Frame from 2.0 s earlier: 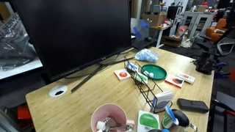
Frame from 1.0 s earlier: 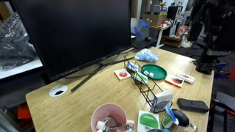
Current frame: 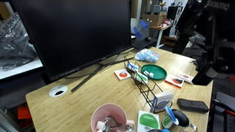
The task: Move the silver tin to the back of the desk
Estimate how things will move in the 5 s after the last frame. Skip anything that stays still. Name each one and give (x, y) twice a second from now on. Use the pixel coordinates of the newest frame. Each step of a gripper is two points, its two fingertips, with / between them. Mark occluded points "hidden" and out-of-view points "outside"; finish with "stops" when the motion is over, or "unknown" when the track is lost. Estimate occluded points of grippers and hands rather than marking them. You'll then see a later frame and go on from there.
gripper: (175, 52)/(195, 79) (172, 92)/(201, 131) (172, 90)/(201, 129) (171, 91)/(200, 130) (158, 96)/(177, 130) (152, 108)/outside (152, 123)/outside (149, 124)/outside (143, 120)/outside (140, 124)/outside (142, 131)/outside

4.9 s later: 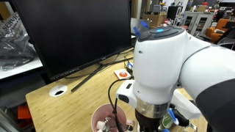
silver tin: hidden hidden hidden (173, 131) (155, 96) (147, 88) (140, 85) (134, 81) (127, 88) (124, 91) (125, 95)
blue-handled utensil: (165, 131) hidden hidden (185, 124) (162, 90) (153, 82) (146, 79) (139, 76) (132, 84) (129, 87) (130, 89)
gripper: (142, 130)/outside outside outside (157, 121)/(159, 124) (148, 81)/(148, 82) (142, 70)/(142, 72) (142, 71)/(142, 72) (133, 71)/(133, 72) (128, 79)/(128, 80) (126, 82)/(126, 83) (126, 79)/(125, 84)

